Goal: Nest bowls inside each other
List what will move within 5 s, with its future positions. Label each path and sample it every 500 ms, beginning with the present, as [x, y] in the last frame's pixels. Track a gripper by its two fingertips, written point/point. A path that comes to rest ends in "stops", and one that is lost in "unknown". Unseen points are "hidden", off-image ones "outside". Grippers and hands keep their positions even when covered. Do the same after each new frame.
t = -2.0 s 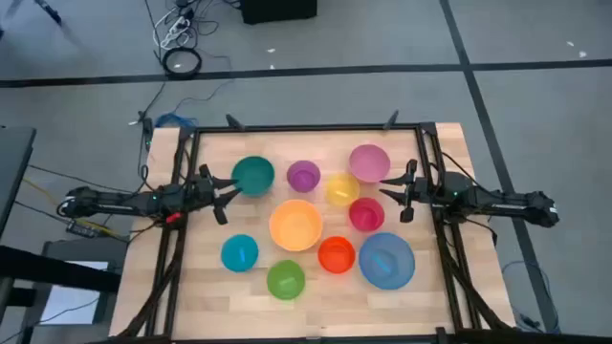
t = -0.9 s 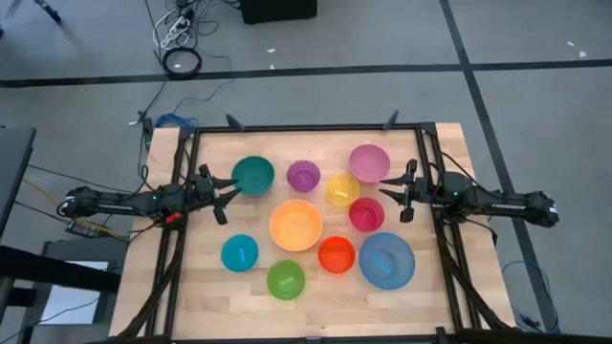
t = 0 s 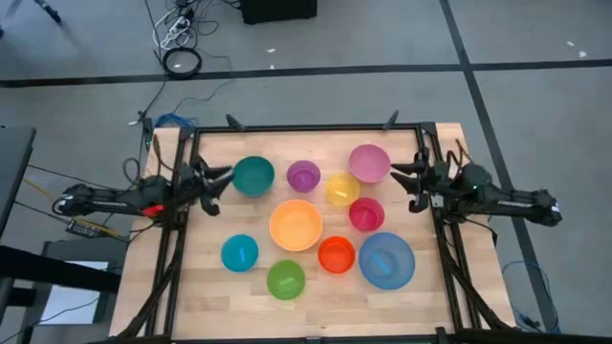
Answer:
large orange bowl: [295, 225] [295, 225] [295, 225] [295, 225] [295, 225] [295, 225] [297, 226] [309, 227] [341, 224] [387, 252] [383, 269]
robot's left gripper: [234, 167]/[236, 175] [264, 158]/[269, 166] [283, 162]/[288, 171] [283, 165]/[288, 172] [258, 178]/[263, 186] [251, 188]/[255, 196] [251, 187]/[256, 195] [251, 185]/[256, 193] [253, 185]/[258, 192] [257, 184]/[262, 192] [258, 183]/[263, 191]
robot's right gripper: [389, 173]/[390, 166] [369, 167]/[371, 161] [340, 166]/[341, 160] [319, 168]/[321, 162] [313, 186]/[318, 178] [311, 212]/[317, 203] [311, 218]/[316, 210] [310, 210]/[310, 210] [359, 203]/[359, 203] [398, 234]/[398, 234] [395, 250]/[400, 244]

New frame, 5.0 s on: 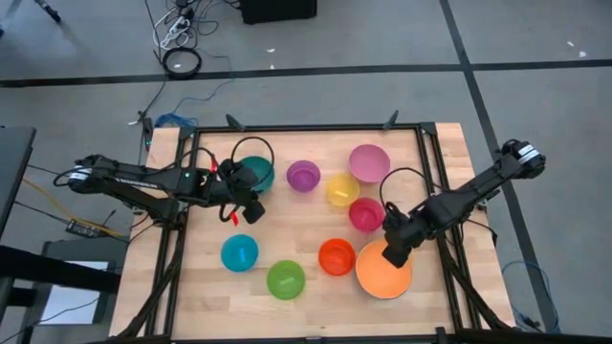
dark teal bowl: [252, 176] [252, 176] [252, 176] [252, 174] [251, 173] [251, 173] [259, 176] [297, 192] [334, 208] [365, 222] [369, 231]
robot's left gripper: [258, 183]/[263, 191] [262, 186]/[265, 195] [263, 186]/[266, 194] [261, 181]/[264, 189] [256, 180]/[261, 188] [251, 182]/[259, 192] [255, 185]/[261, 195] [272, 189]/[273, 190] [333, 226]/[333, 226] [364, 249]/[364, 249] [370, 258]/[370, 259]
robot's right gripper: [395, 250]/[400, 244] [388, 209]/[394, 202] [384, 209]/[390, 201] [382, 211]/[388, 204] [382, 211]/[388, 204] [381, 210]/[388, 202] [381, 210]/[388, 202] [382, 209]/[389, 201] [387, 190]/[395, 183] [395, 176]/[402, 169] [394, 178]/[401, 170]

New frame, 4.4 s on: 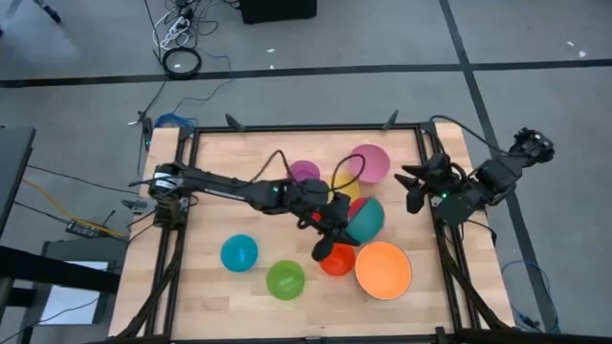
dark teal bowl: [364, 221] [368, 230] [372, 238] [374, 243] [378, 257] [382, 266] stops
robot's left gripper: [361, 246]/[361, 246] [370, 257]/[370, 257] [370, 261]/[370, 261] [371, 262]/[371, 263] [372, 263]/[371, 265] [371, 264]/[370, 267] [358, 237]/[358, 240] [284, 162]/[285, 165] [253, 156]/[255, 160] stops
robot's right gripper: [395, 176]/[402, 168] [394, 177]/[401, 170] [394, 178]/[400, 171] [394, 180]/[400, 172] [393, 182]/[399, 174] [393, 182]/[399, 174] [385, 179]/[393, 171] [367, 174]/[374, 167] [368, 183]/[374, 174] [366, 185]/[370, 176] [377, 176]/[377, 176]

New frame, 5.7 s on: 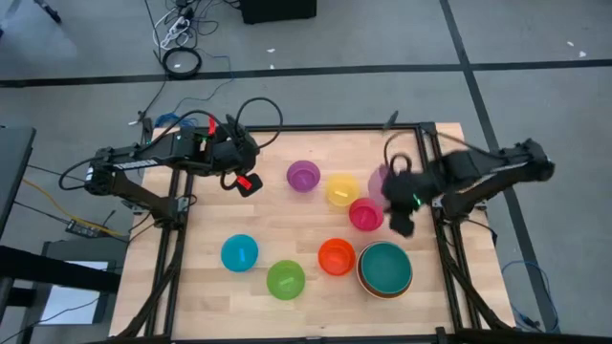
light pink bowl: [390, 187] [390, 220] [389, 252] [394, 263] [393, 262] [390, 267] stops
robot's left gripper: [252, 156]/[254, 159] [252, 156]/[254, 159] [252, 156]/[254, 160] [252, 156]/[254, 160] [252, 156]/[254, 160] [251, 155]/[254, 158] [252, 155]/[254, 158] [251, 154]/[253, 158] [250, 156]/[252, 160] [248, 202]/[248, 206] [247, 211]/[248, 214]
robot's right gripper: [384, 214]/[384, 214] [393, 271]/[393, 271] [398, 276]/[398, 276] [407, 285]/[407, 283] [409, 282]/[406, 277] [400, 286]/[397, 275] [408, 295]/[403, 279] [424, 292]/[422, 276] [367, 183]/[376, 174] [326, 178]/[331, 170] [326, 197]/[332, 187]

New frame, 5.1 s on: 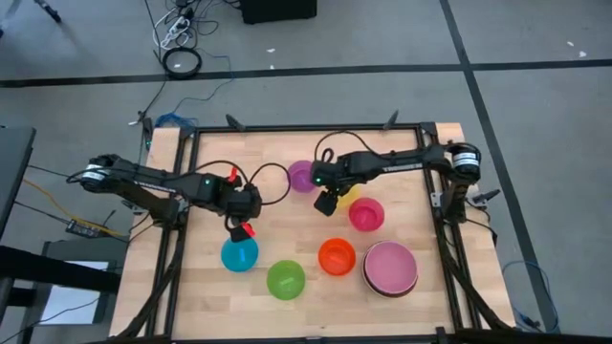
small yellow bowl: [342, 189] [342, 190] hidden hidden hidden [392, 266] stops
small turquoise bowl: [239, 253] [239, 253] [239, 253] [239, 253] [239, 253] [239, 253] [239, 253] [239, 253] [242, 251] [245, 249] [258, 247]
robot's left gripper: [247, 211]/[248, 214] [248, 210]/[249, 213] [248, 209]/[249, 212] [249, 207]/[250, 210] [252, 207]/[252, 210] [250, 217]/[251, 220] [233, 229]/[236, 232] [226, 241]/[228, 243] [227, 242]/[231, 245] [225, 240]/[230, 244] [248, 231]/[248, 231]
robot's right gripper: [326, 199]/[332, 189] [327, 205]/[333, 197] [338, 195]/[338, 195] [372, 240]/[372, 240] [388, 277]/[389, 276] [388, 276]/[392, 264] [384, 249]/[390, 236] [381, 243]/[386, 231] [379, 244]/[385, 231] [379, 244]/[385, 231] [388, 228]/[395, 217]

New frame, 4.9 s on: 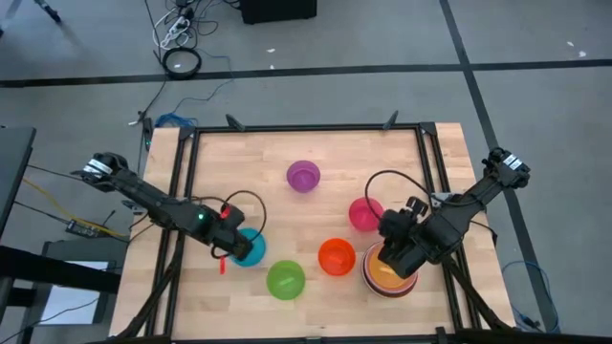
small turquoise bowl: [247, 247] [306, 247] [355, 247] [368, 251] [380, 257] [389, 266] stops
small magenta bowl: [366, 214] [366, 214] [366, 214] [366, 214] [366, 214] [366, 214] [366, 214] [366, 214] [366, 214] [367, 207] [369, 197]
robot's left gripper: [238, 236]/[238, 236] [300, 217]/[300, 217] [358, 230]/[358, 230] [374, 234]/[374, 234] [377, 233]/[378, 239] [372, 235]/[374, 241] [295, 190]/[298, 197] [256, 191]/[261, 198] [251, 198]/[256, 205] [249, 200]/[254, 206] [248, 203]/[253, 209]
robot's right gripper: [384, 234]/[390, 222] [391, 222]/[399, 211] [393, 223]/[400, 211] [395, 227]/[400, 215] [395, 228]/[400, 216] [394, 227]/[400, 215] [389, 215]/[397, 206] [344, 217]/[351, 208] [347, 223]/[355, 214] [352, 220]/[354, 219] [364, 213]/[364, 213]

